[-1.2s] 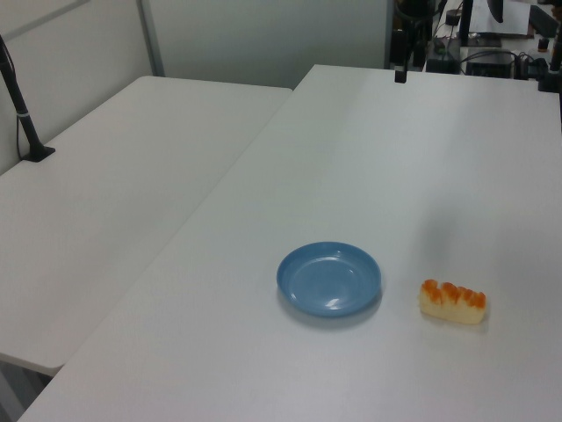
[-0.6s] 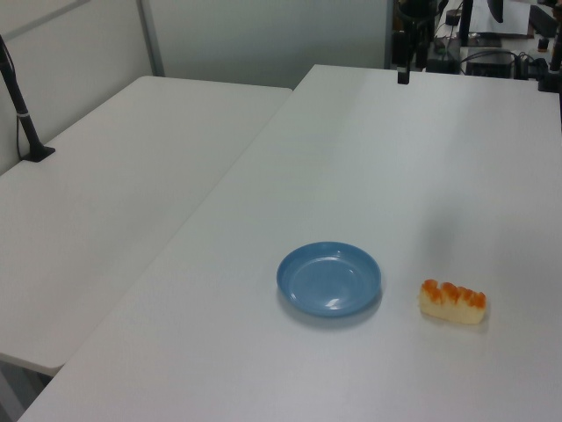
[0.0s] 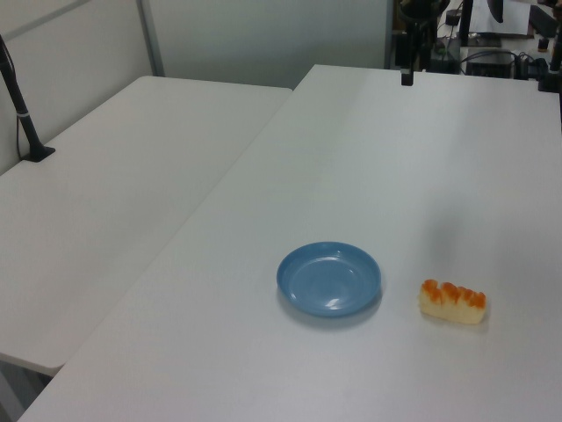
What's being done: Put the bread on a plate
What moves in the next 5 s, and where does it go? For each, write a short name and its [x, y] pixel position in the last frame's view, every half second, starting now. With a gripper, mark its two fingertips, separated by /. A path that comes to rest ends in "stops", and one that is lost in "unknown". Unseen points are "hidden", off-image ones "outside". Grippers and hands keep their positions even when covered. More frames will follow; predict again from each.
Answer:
bread roll with orange top: [452, 302] [452, 302] [452, 302] [452, 302] [452, 302] [451, 302] [441, 295] [397, 254] [356, 239] [348, 270] [346, 273]
gripper: [424, 72]/[408, 88] [424, 77]/[409, 93] [423, 126]/[411, 147] [445, 201]/[436, 227] [454, 260]/[444, 291] [467, 294]/[458, 327] [454, 301]/[450, 319] [400, 247]/[393, 262] [364, 232]/[353, 247] [359, 269]/[339, 293] [375, 189]/[354, 213]

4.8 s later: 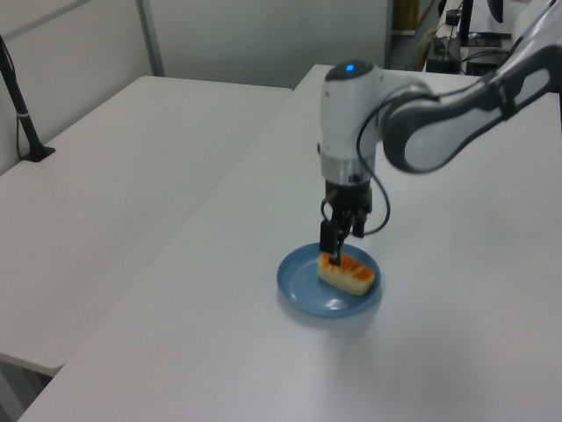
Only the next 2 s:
gripper: [357, 241]/[335, 267] [407, 113]/[392, 133] [431, 58]/[418, 72] [433, 47]/[418, 60] [436, 45]/[420, 58]

